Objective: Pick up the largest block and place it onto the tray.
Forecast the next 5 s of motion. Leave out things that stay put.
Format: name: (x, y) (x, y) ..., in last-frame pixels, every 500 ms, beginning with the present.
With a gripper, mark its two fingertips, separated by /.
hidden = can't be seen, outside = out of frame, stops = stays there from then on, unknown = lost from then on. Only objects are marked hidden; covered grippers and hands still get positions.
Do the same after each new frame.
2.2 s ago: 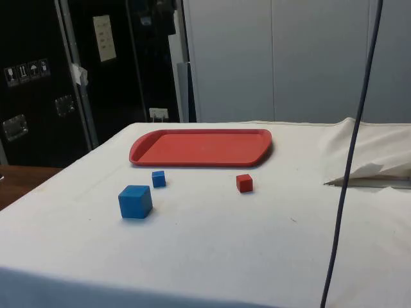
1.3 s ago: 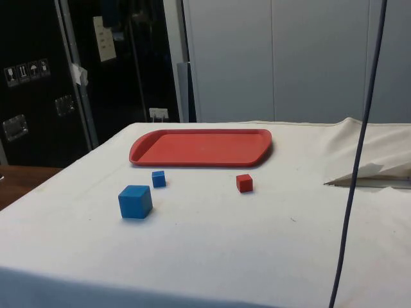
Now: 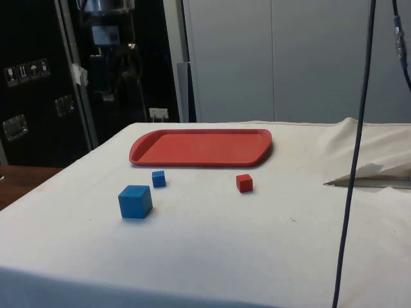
black robot gripper: (110, 117)/(132, 99) (110, 131)/(131, 113) (113, 149)/(132, 132) (115, 169)/(134, 150) (122, 181)/(139, 161) (124, 187)/(141, 166) (125, 191)/(141, 169) (127, 202)/(143, 179) (130, 208)/(145, 185) (131, 207)/(143, 188) (131, 203)/(140, 187)

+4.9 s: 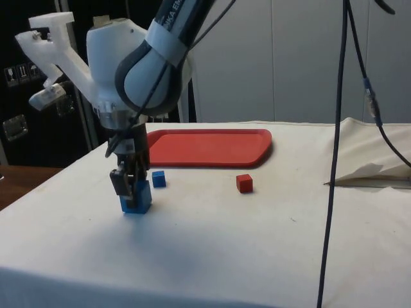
large blue cube: (136, 196) (133, 184) (132, 169) (135, 147) (146, 134) (159, 126) (170, 123) (180, 123) (190, 123) (195, 131) (198, 142)
black robot gripper: (132, 206)/(141, 190) (129, 195)/(138, 179) (128, 180)/(137, 164) (131, 156)/(140, 142) (143, 143)/(151, 129) (155, 135)/(163, 122) (167, 131)/(174, 120) (177, 131)/(184, 120) (188, 131)/(194, 121) (192, 138)/(198, 128) (195, 149)/(201, 138)

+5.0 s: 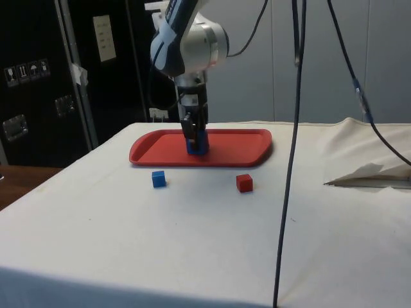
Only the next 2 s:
black robot gripper: (195, 149)/(201, 138) (195, 149)/(201, 138) (191, 146)/(203, 132) (191, 133)/(203, 121) (191, 119)/(202, 108)

